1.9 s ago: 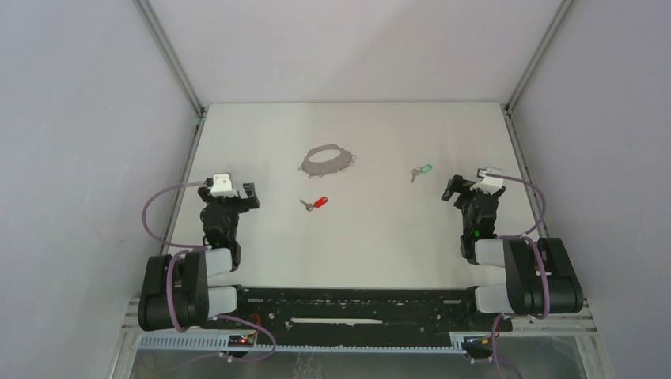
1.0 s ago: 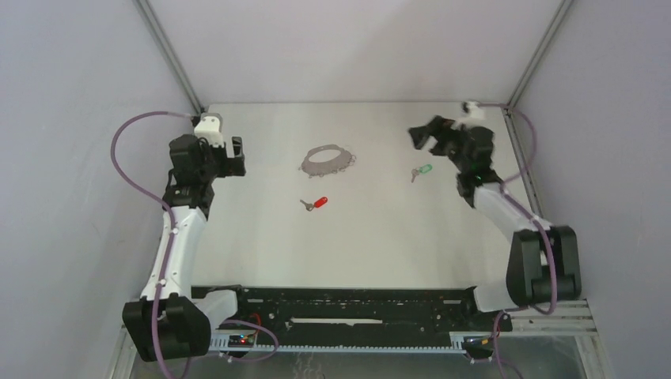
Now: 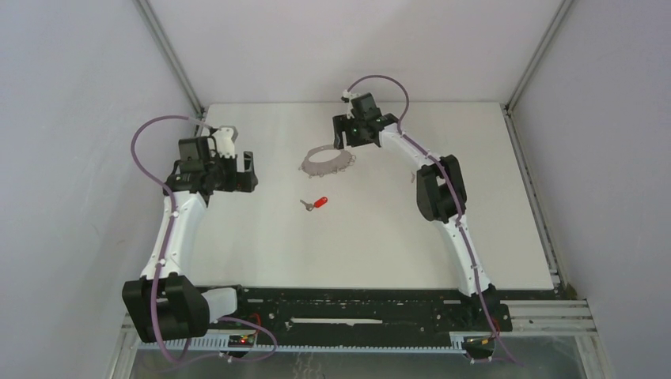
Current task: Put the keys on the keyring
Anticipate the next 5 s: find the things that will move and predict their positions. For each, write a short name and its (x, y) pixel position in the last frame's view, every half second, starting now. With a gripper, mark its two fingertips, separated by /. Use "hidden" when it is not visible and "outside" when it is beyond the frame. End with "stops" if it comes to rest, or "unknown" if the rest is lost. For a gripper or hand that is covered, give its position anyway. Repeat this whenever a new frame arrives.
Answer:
large flat metal keyring: (327, 160) (327, 160) (326, 162) (341, 188) (337, 188) (337, 188) (338, 188) (338, 188) (337, 189) (336, 191) (334, 180)
robot's left gripper: (228, 178)/(256, 181) (226, 175)/(255, 179) (225, 175)/(253, 179) (225, 175)/(254, 183) (230, 181)/(258, 191) (230, 182)/(258, 192) (230, 182)/(258, 192) (230, 182)/(258, 192) (230, 182)/(257, 192) (230, 182)/(258, 192) (264, 171)/(286, 190)
robot's right gripper: (337, 145)/(356, 141) (344, 152)/(358, 151) (352, 159)/(352, 159) (370, 187)/(370, 187) (363, 189)/(377, 188) (356, 175)/(370, 174) (357, 183)/(370, 182) (355, 180)/(363, 180) (359, 177)/(359, 177) (360, 180)/(360, 180) (338, 159)/(338, 159)

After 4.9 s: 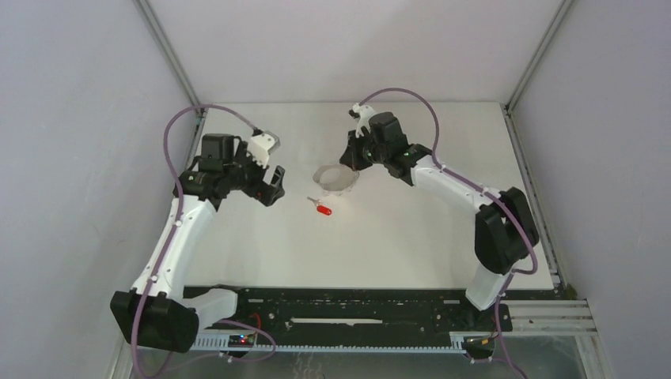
large flat metal keyring: (335, 178) (320, 196) (310, 234) (308, 232) (306, 229) (303, 226) (299, 235) (296, 240) (295, 240) (296, 245) (296, 253)
robot's left gripper: (261, 175)/(283, 192) (283, 162)/(301, 188) (296, 188)/(309, 217) (307, 214)/(313, 240) (306, 206)/(314, 231) (303, 206)/(313, 228) (306, 214)/(309, 219) (307, 225)/(307, 225) (304, 225)/(304, 225) (305, 234)/(305, 234) (305, 239)/(305, 239)
robot's right gripper: (341, 161)/(341, 161) (327, 167)/(327, 167) (313, 201)/(313, 201) (310, 204)/(310, 204) (308, 197)/(308, 197) (302, 203)/(302, 203) (299, 207)/(299, 207) (300, 214)/(300, 214) (310, 224)/(315, 212) (316, 240)/(318, 220) (308, 240)/(308, 234)

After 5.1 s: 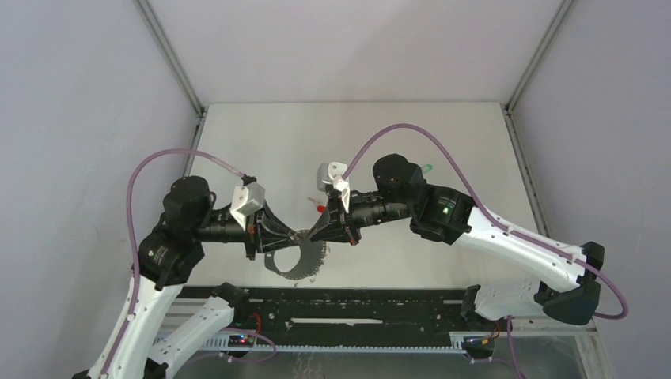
large flat metal keyring: (296, 255) (299, 266) (297, 272) (299, 273) (299, 273) (302, 274) (306, 277) (308, 284) (300, 286) (296, 289) (296, 291)
robot's left gripper: (304, 241)/(304, 241) (297, 233)/(297, 245) (298, 226)/(298, 251) (297, 247)/(296, 251) (296, 249)/(296, 251) (294, 244)/(292, 258) (292, 242)/(291, 252) (282, 239)/(281, 252) (288, 245)/(286, 262) (288, 248)/(288, 256) (287, 258)/(287, 258)
robot's right gripper: (307, 238)/(307, 238) (309, 242)/(309, 242) (306, 250)/(306, 250) (307, 250)/(307, 250) (309, 248)/(309, 248) (310, 249)/(310, 249) (312, 252)/(312, 252) (315, 259)/(315, 259) (307, 254)/(307, 254) stops

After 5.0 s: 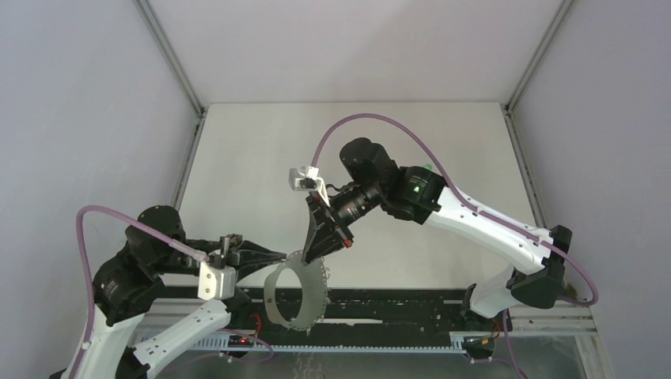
large flat metal keyring: (296, 291) (301, 288) (311, 289) (304, 277) (297, 265) (293, 253) (293, 250) (292, 248) (296, 251) (299, 252) (302, 258)
robot's left gripper: (287, 258)/(287, 258) (289, 258)/(289, 258) (295, 265)/(295, 265) (296, 265)/(296, 265) (299, 253)/(299, 253) (300, 232)/(300, 232) (299, 230)/(299, 230) (299, 223)/(299, 223) (300, 224)/(300, 224) (303, 226)/(303, 226) (307, 233)/(307, 233)
robot's right gripper: (303, 258)/(303, 258) (307, 254)/(307, 254) (314, 259)/(314, 259) (309, 259)/(309, 257) (318, 237)/(322, 208) (314, 241)/(314, 212) (304, 234)/(304, 220) (311, 229)/(312, 216) (305, 229)/(305, 219) (302, 224)/(302, 223) (305, 230)/(305, 230)

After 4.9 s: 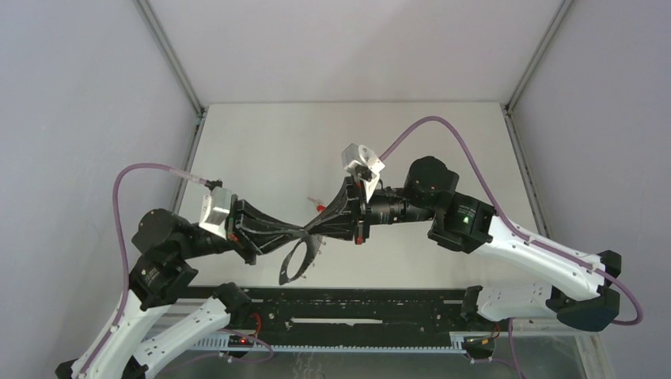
large flat metal keyring: (301, 257) (307, 269) (309, 265) (316, 257) (318, 266) (317, 266) (315, 264) (315, 267) (314, 258) (309, 219) (310, 214)
robot's left gripper: (306, 231)/(306, 231) (311, 239)/(311, 246) (312, 246)/(310, 260) (299, 237)/(298, 259) (307, 240)/(307, 255) (312, 245)/(312, 253) (312, 251)/(312, 251) (311, 253)/(311, 253) (310, 248)/(310, 248) (306, 214)/(306, 214) (305, 209)/(305, 209)
robot's right gripper: (305, 228)/(305, 228) (309, 240)/(309, 240) (308, 239)/(308, 239) (313, 237)/(313, 237) (314, 237)/(314, 237) (311, 238)/(311, 238) (309, 240)/(309, 240) (316, 243)/(317, 234) (315, 252)/(316, 229) (306, 244)/(323, 214) (309, 229)/(316, 221)

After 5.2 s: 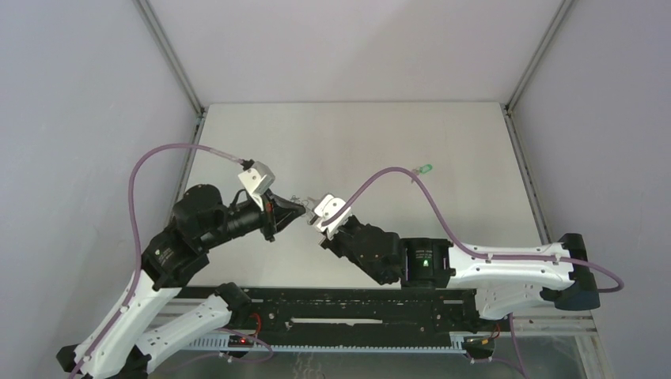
large flat metal keyring: (310, 213) (314, 214) (316, 216) (318, 215) (307, 229) (300, 241) (302, 243) (305, 245) (309, 248) (313, 251) (303, 253)
robot's left gripper: (305, 208)/(305, 208) (306, 207)/(306, 207) (308, 212)/(308, 212) (306, 215)/(306, 215) (305, 225)/(305, 225) (296, 226)/(296, 226) (295, 230)/(295, 230) (299, 231)/(299, 231) (298, 233)/(298, 233) stops
robot's right gripper: (318, 218)/(318, 218) (321, 216)/(321, 216) (322, 220)/(322, 220) (325, 219)/(325, 219) (315, 225)/(318, 222) (336, 218)/(342, 210) (318, 238)/(319, 227) (310, 240)/(310, 229) (305, 239)/(305, 230) (301, 232)/(301, 231) (299, 234)/(299, 234)

